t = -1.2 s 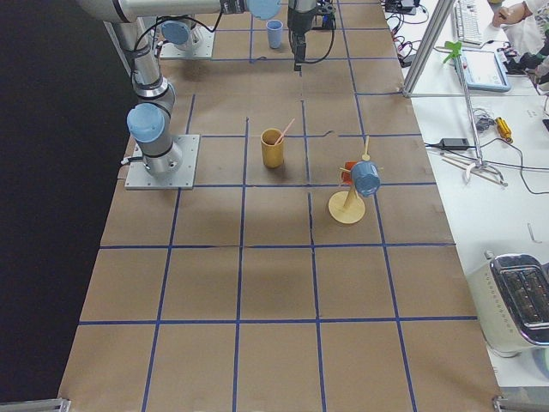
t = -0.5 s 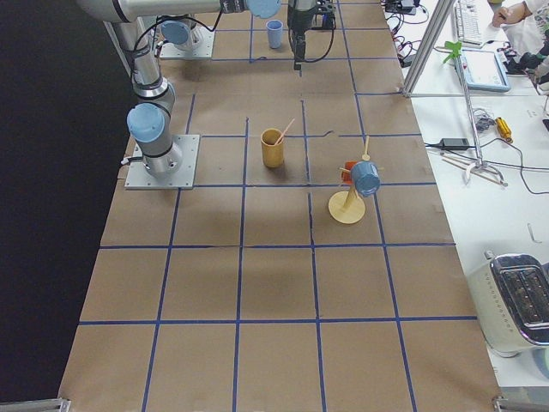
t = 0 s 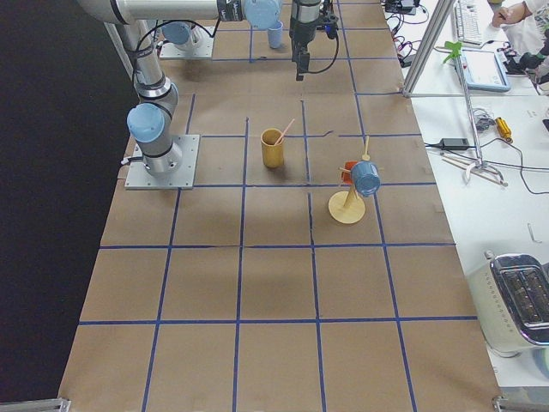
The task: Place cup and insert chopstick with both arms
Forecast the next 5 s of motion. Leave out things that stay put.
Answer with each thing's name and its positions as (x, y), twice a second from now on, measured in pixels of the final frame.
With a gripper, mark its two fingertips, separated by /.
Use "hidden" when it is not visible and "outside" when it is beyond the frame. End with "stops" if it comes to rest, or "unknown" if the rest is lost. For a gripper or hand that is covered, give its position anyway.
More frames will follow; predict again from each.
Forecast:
pink chopstick: (280, 136) (280, 136) (280, 136) (280, 137) (280, 138) (279, 139) (281, 128) (283, 115) (284, 102) (283, 90) (282, 78)
right gripper: (299, 81)/(300, 76) (297, 100)/(297, 95) (294, 119)/(293, 114) (292, 133)/(291, 128) (291, 131)/(290, 127) (290, 130)/(289, 127) (295, 117)/(295, 114) (301, 101)/(301, 99) (305, 87)/(305, 85) (305, 76)/(305, 73) (305, 64)/(305, 61)

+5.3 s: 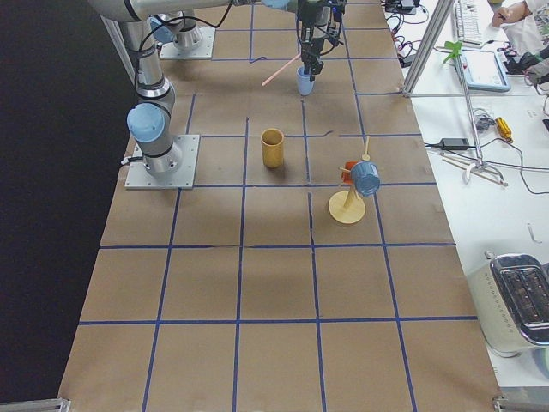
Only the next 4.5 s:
pink chopstick: (281, 70) (285, 72) (291, 71) (300, 63) (309, 56) (316, 52) (315, 62) (314, 68) stops
right gripper: (305, 56)/(305, 53) (308, 58)/(308, 55) (312, 57)/(312, 55) (320, 50)/(320, 48) (329, 43)/(328, 41) (335, 40)/(334, 37) (332, 51)/(332, 48) (330, 55)/(330, 52) (326, 52)/(326, 48) (324, 51)/(324, 45)

